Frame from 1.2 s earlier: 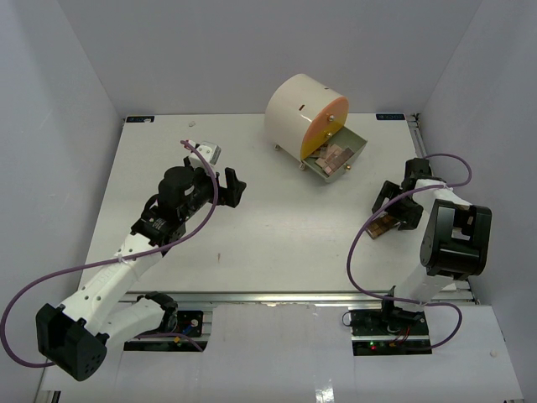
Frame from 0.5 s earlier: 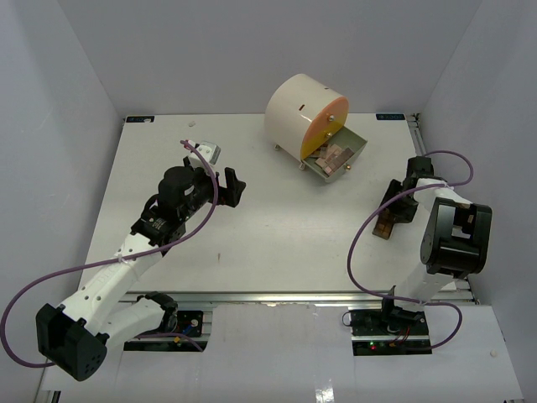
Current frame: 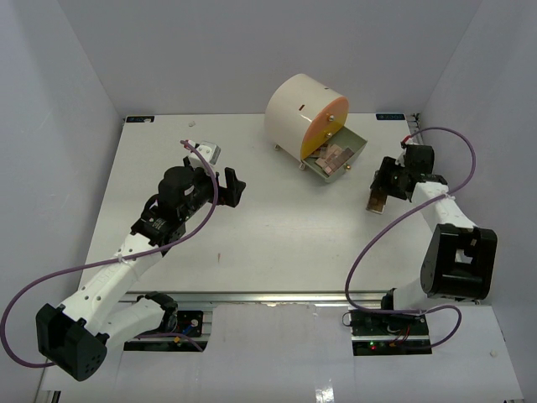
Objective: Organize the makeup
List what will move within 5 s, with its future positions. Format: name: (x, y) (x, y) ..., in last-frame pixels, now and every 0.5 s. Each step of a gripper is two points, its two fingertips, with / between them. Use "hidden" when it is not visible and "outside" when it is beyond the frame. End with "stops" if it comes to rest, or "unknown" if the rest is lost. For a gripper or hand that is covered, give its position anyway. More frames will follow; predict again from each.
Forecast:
long brown eyeshadow palette: (378, 197) (349, 152) (334, 154) (332, 154) (333, 157) (335, 158) stops
robot's left gripper: (218, 174)/(244, 183) (215, 173)/(242, 181) (211, 172)/(238, 179) (210, 172)/(237, 179) (210, 173)/(237, 179) (210, 173)/(237, 179) (209, 172)/(236, 179) (227, 166)/(251, 174) (265, 98)/(287, 105) (268, 95)/(289, 101) (265, 97)/(283, 103)
robot's right gripper: (372, 187)/(386, 192) (346, 141)/(358, 146) (331, 134)/(346, 144) (337, 134)/(354, 139) (313, 152)/(321, 147) (314, 149)/(326, 143) (318, 148)/(332, 142) (356, 160)/(358, 160) (361, 174)/(363, 175) (361, 179)/(363, 180) (355, 176)/(357, 177)

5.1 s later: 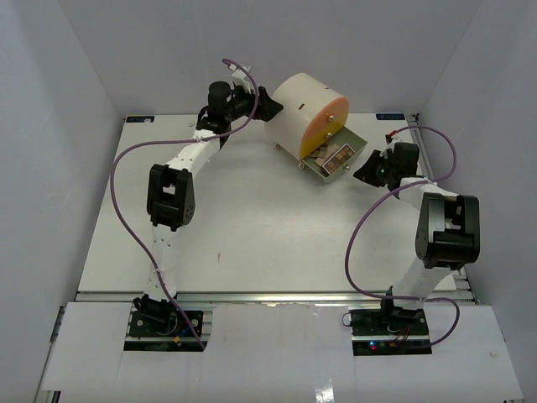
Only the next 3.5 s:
gray-green organizer drawer with gold knob: (335, 154) (329, 152) (316, 145) stops
robot's left gripper: (266, 100)/(283, 106) (271, 107)/(285, 114) (272, 108)/(285, 116) (269, 109)/(283, 115) (231, 85)/(252, 88) (214, 170)/(234, 185) (212, 190)/(233, 204) (212, 191)/(232, 205)
robot's right gripper: (355, 174)/(357, 175) (344, 161)/(347, 162) (325, 151)/(330, 152) (326, 154)/(333, 156) (348, 156)/(371, 150) (350, 190)/(374, 181) (363, 199)/(388, 193) (365, 197)/(391, 192)

